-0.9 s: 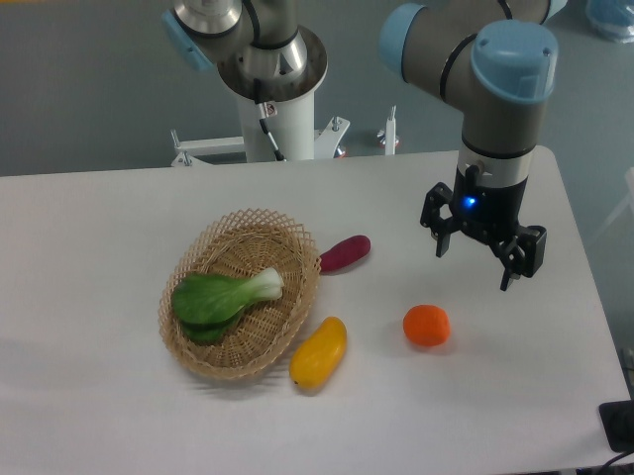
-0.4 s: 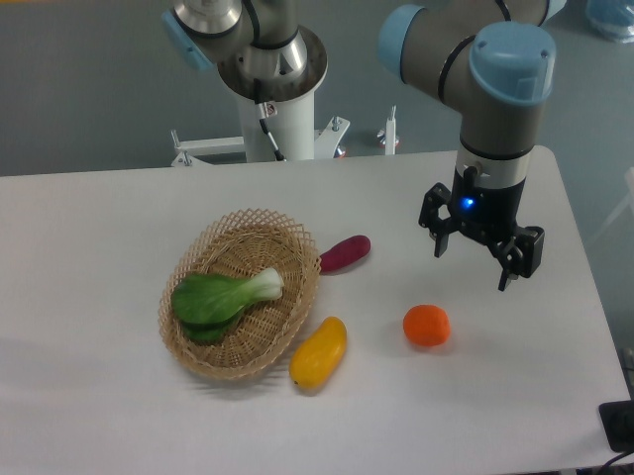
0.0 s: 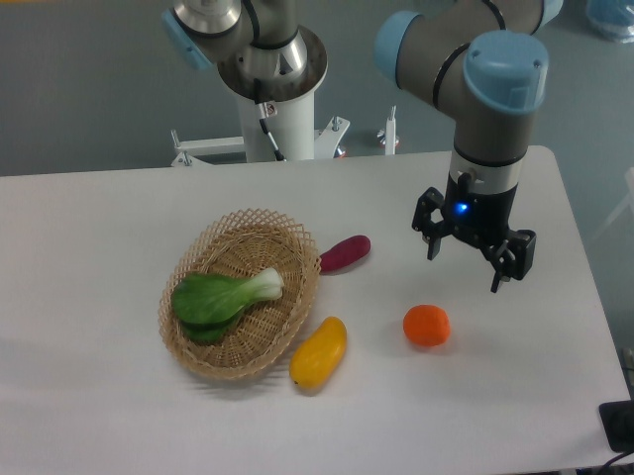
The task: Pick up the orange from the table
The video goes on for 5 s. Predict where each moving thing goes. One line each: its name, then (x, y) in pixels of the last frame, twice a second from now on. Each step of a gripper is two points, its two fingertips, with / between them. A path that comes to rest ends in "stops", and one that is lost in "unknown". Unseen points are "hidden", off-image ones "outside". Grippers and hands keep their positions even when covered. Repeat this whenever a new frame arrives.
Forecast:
orange: (426, 326) (426, 326) (426, 326) (426, 326) (426, 326) (426, 326) (426, 325) (430, 324) (441, 321) (461, 308) (447, 269)
gripper: (494, 286)/(436, 256) (480, 286)/(418, 275) (462, 296)/(405, 284) (456, 315)/(402, 302) (460, 324)/(406, 312) (457, 329)/(404, 316) (451, 334)/(399, 320) (448, 330)/(410, 321) (462, 327)/(421, 317) (489, 316)/(444, 301) (465, 267)/(421, 243)

